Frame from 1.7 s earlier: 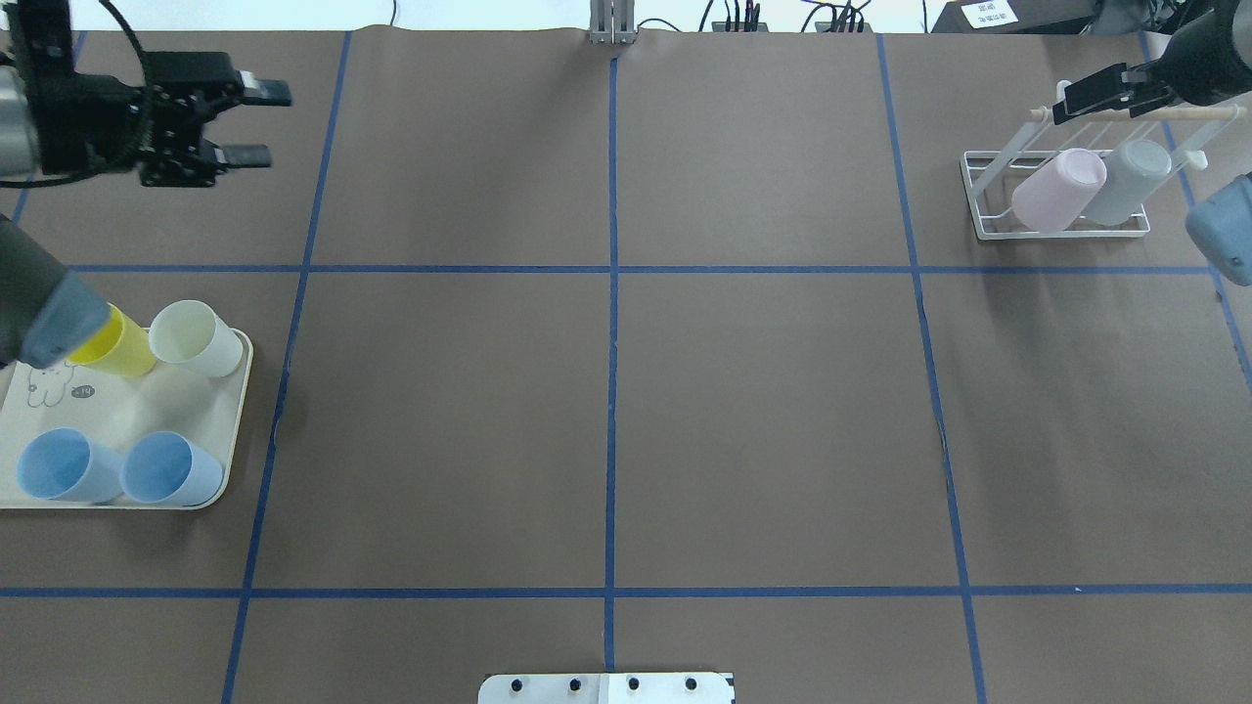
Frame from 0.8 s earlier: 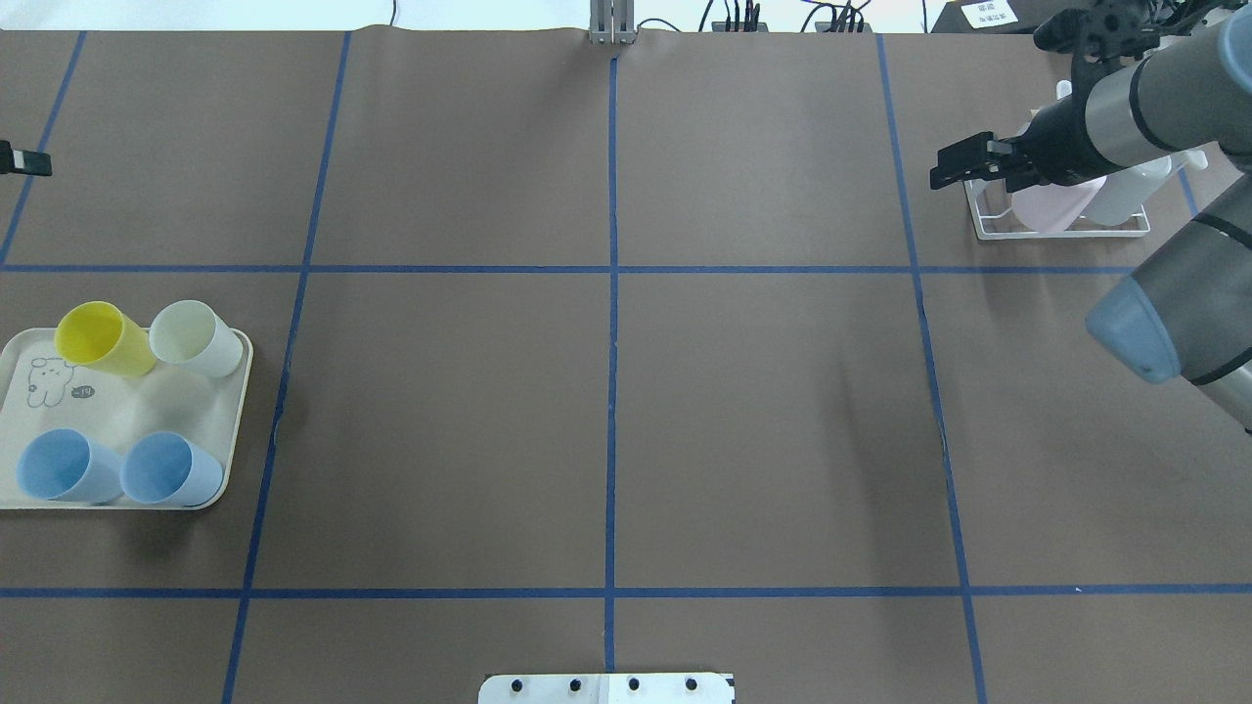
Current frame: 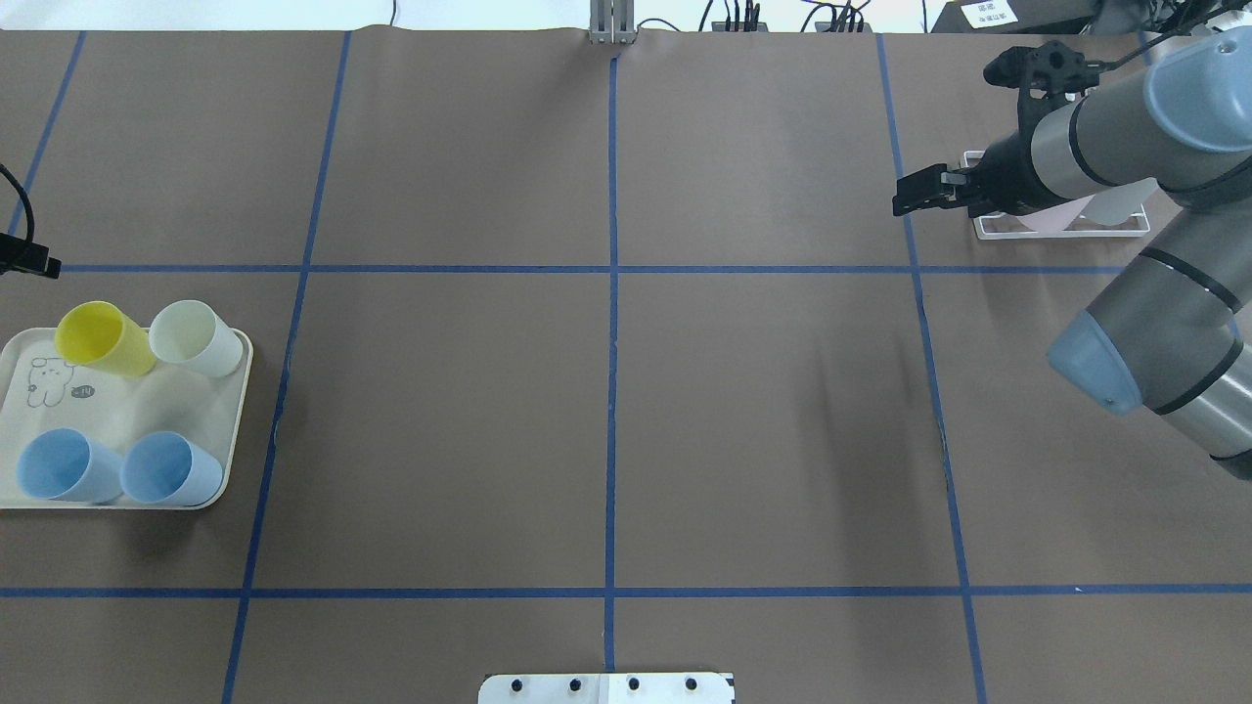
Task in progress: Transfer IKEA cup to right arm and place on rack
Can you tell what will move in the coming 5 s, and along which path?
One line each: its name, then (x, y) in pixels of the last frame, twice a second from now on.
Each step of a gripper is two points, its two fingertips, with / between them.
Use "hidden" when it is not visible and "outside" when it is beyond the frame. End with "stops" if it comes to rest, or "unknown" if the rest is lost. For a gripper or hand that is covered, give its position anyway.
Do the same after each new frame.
yellow cup: (108, 340) (108, 340) (108, 340) (59, 308) (32, 268) (224, 211) (467, 205) (559, 205) (577, 160) (567, 117) (565, 112)
robot's left gripper: outside/(53, 274) (18, 316)/(89, 326) (55, 336)/(92, 341) (35, 321)/(37, 321) outside (176, 203)/(178, 203) (446, 239)/(448, 237) (537, 248)/(539, 245) (556, 209)/(557, 205) (544, 173)/(544, 169) (536, 162)/(536, 158)
robot's right gripper: (897, 207)/(966, 208) (892, 211)/(961, 212) (890, 213)/(959, 214) (891, 212)/(960, 212) (888, 209)/(957, 209) (854, 191)/(923, 200) (736, 162)/(797, 198) (680, 113)/(714, 186) (706, 57)/(707, 155) (713, 54)/(700, 155) (676, 90)/(668, 178)

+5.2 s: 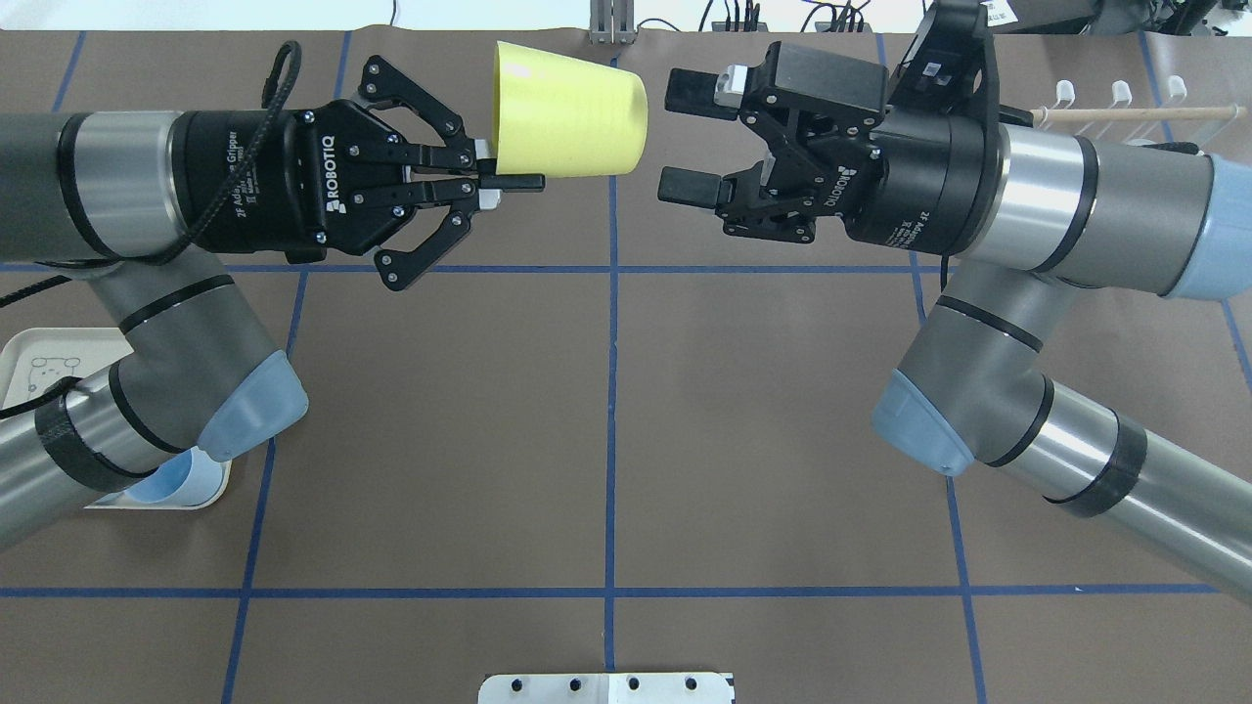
yellow cup: (567, 113) (587, 148) (587, 145) (593, 145) (591, 147) (587, 147) (589, 146) (602, 149) (692, 169) (835, 190) (1059, 141)
robot's left gripper: (544, 176)/(544, 172) (562, 214)/(561, 210) (563, 210)/(563, 206) (570, 211)/(570, 207) (565, 214)/(565, 209) (566, 213)/(566, 209) (566, 217)/(566, 211) (551, 261)/(541, 160) (481, 297)/(464, 165) (455, 304)/(446, 196) (458, 307)/(451, 207)
robot's right gripper: (667, 93)/(660, 178) (660, 89)/(654, 171) (648, 105)/(644, 184) (642, 92)/(633, 175) (642, 94)/(631, 177) (634, 98)/(625, 173) (624, 104)/(617, 165) (633, 102)/(625, 163) (721, 146)/(712, 190) (856, 164)/(866, 186) (1072, 110)/(1096, 125)

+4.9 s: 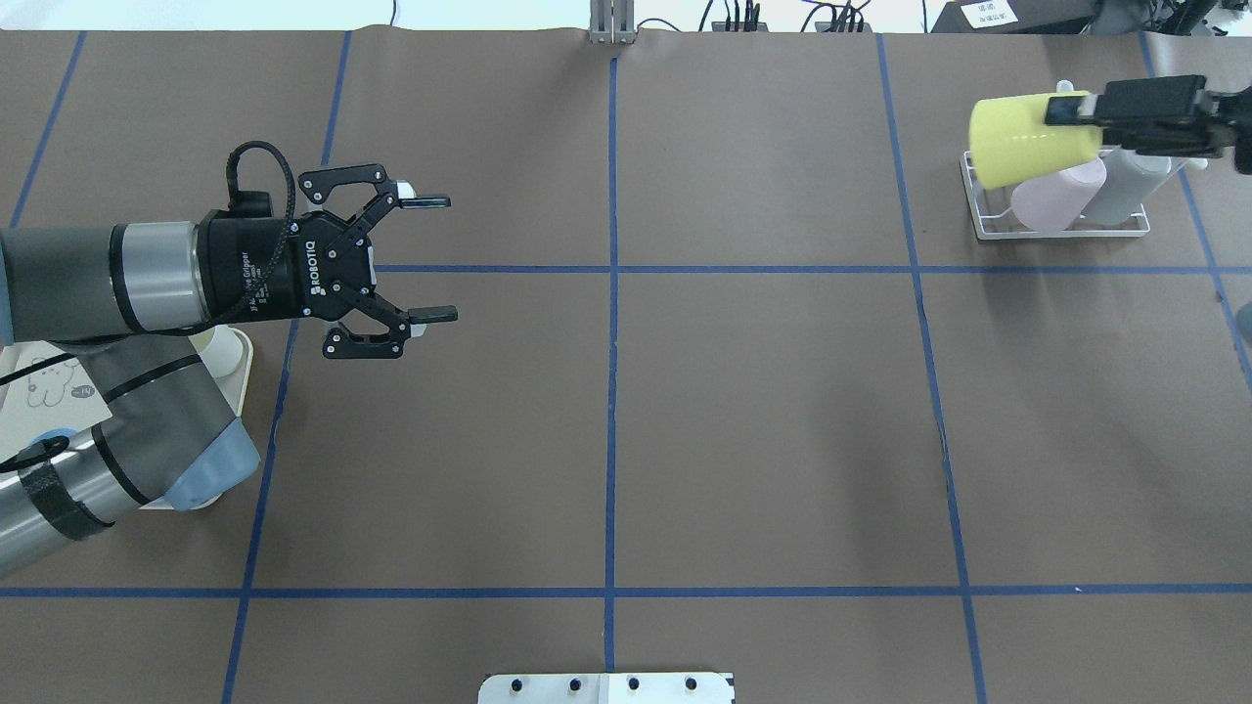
yellow cup: (1033, 139) (1203, 154) (1236, 137) (1244, 120) (1235, 123) (1227, 129) (1217, 131) (1213, 134) (1214, 145) (1211, 155) (1200, 164)
robot's right gripper: (1038, 114)/(1059, 131) (1222, 131)/outside outside outside (1249, 94)/outside (1240, 102)/outside (1223, 121)/outside (1221, 124)/outside (1224, 138)/outside (1221, 143)/outside (1203, 137)/(1248, 131)

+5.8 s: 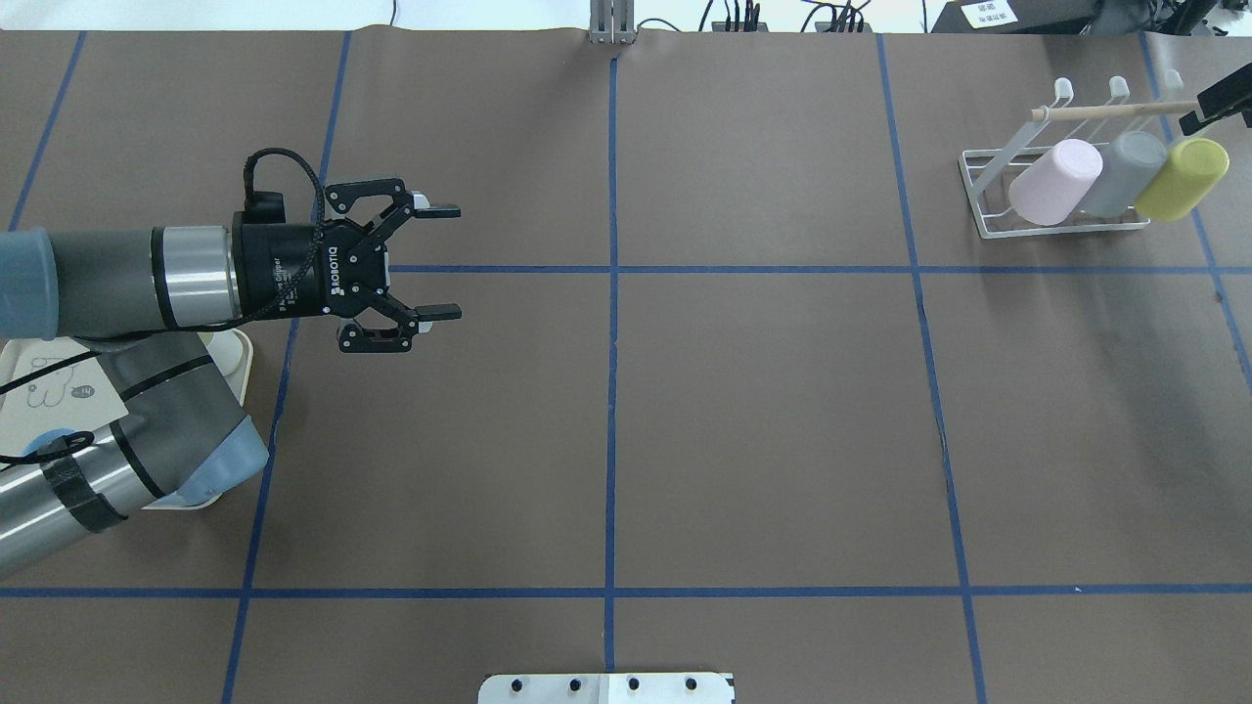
light blue cup: (68, 467) (68, 467) (68, 467) (68, 467) (68, 467) (68, 467) (68, 467) (68, 467) (71, 455) (65, 407) (106, 299)
robot's left gripper: (460, 306)/(459, 215) (413, 246)/(406, 149) (191, 110)/(187, 16) (28, 137)/(60, 93) outside/(33, 249) outside/(31, 387) outside/(41, 432) outside/(67, 450) (37, 456)/(66, 452) (20, 413)/(22, 412) (48, 312)/(50, 311)
robot's right gripper: (1185, 128)/(1240, 121) (1189, 122)/outside (1190, 117)/outside (1152, 128)/(1226, 127) (1135, 140)/(1208, 138) (1133, 149)/(1206, 146) (1131, 160)/(1203, 157) (1125, 166)/(1197, 164) (1118, 169)/(1190, 166) (1117, 167)/(1189, 164) (1109, 158)/(1181, 157)

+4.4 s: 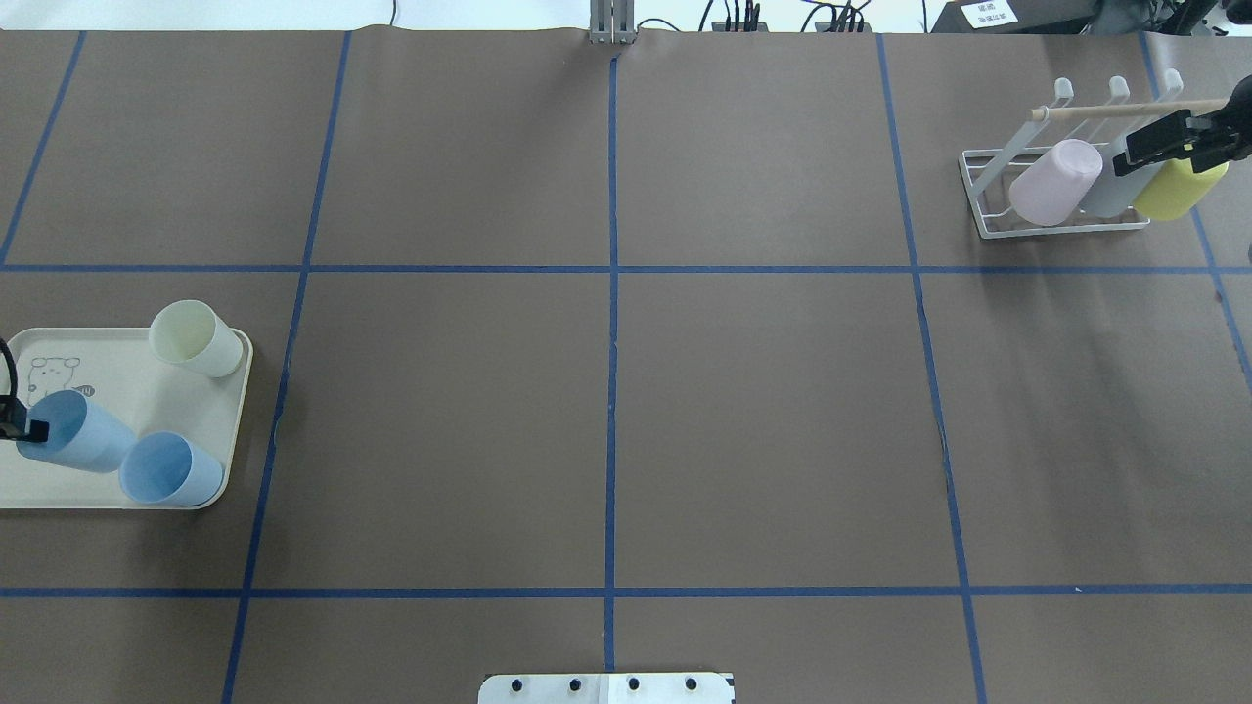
light blue cup: (74, 432) (68, 336) (204, 209) (355, 204) (505, 199) (620, 195) (604, 182) (582, 150) (587, 149) (591, 154) (597, 165)
robot's left gripper: (40, 434)/(42, 433) (16, 347)/(18, 347) (181, 223)/(183, 221) (428, 222)/(430, 220) (558, 228)/(559, 225) (590, 242)/(591, 239) (570, 237)/(570, 234) (565, 212)/(565, 207) (570, 210)/(570, 206) (572, 212)/(572, 208) (578, 224)/(578, 220)
robot's right gripper: (1117, 168)/(1189, 164) (1114, 163)/(1186, 160) (1075, 144)/(1146, 152) (991, 119)/(1046, 152) (915, 100)/(946, 157) (838, 82)/(846, 154) (774, 114)/(762, 191) (724, 137)/(703, 216) (699, 137)/(678, 220) (674, 141)/(658, 222) (660, 134)/(649, 216)

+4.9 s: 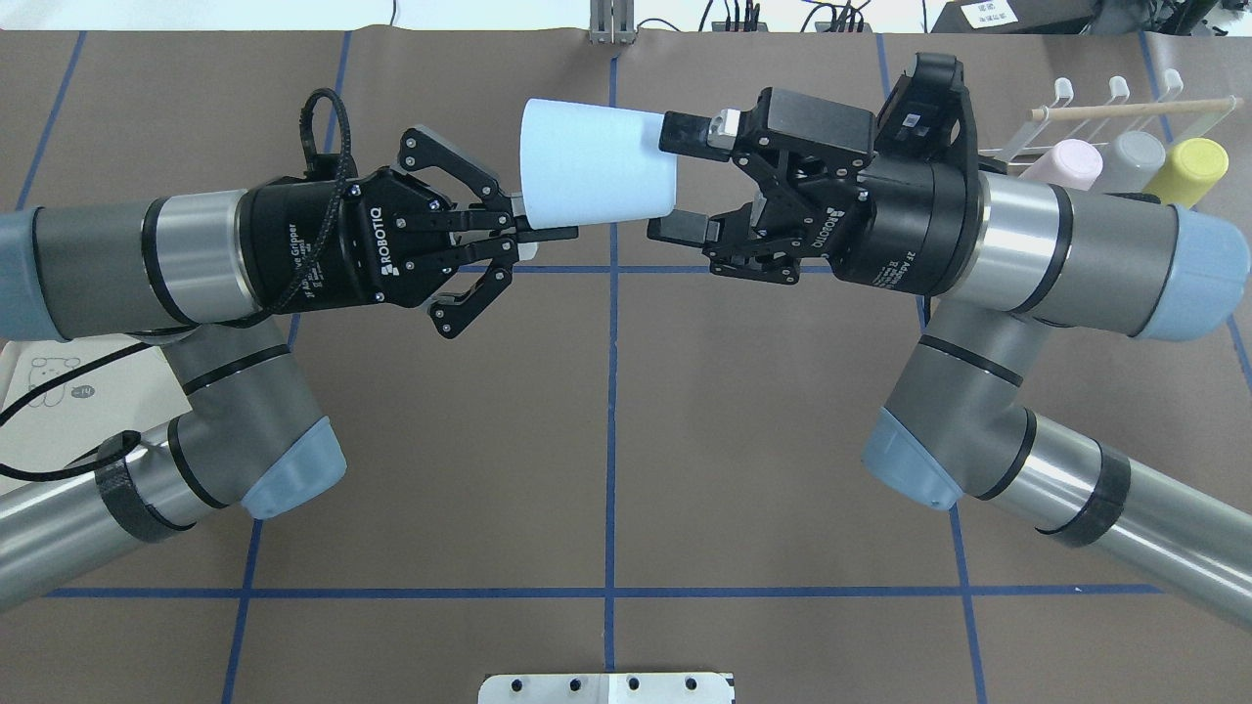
light blue cup: (597, 164) (596, 170) (595, 176) (595, 179) (596, 181) (596, 183) (602, 184) (680, 156) (829, 74) (980, 10) (1026, 14)
robot's left gripper: (577, 222)/(577, 218) (580, 227)/(580, 223) (575, 232)/(575, 229) (574, 234)/(574, 230) (575, 239)/(575, 235) (576, 251)/(575, 237) (557, 298)/(546, 193) (504, 300)/(493, 191) (477, 262)/(467, 158) stops
robot's right gripper: (661, 134)/(649, 217) (653, 129)/(643, 211) (651, 129)/(641, 212) (641, 139)/(635, 217) (635, 146)/(631, 219) (629, 150)/(627, 210) (635, 148)/(631, 208) (706, 125)/(704, 178) (838, 45)/(867, 71) outside outside

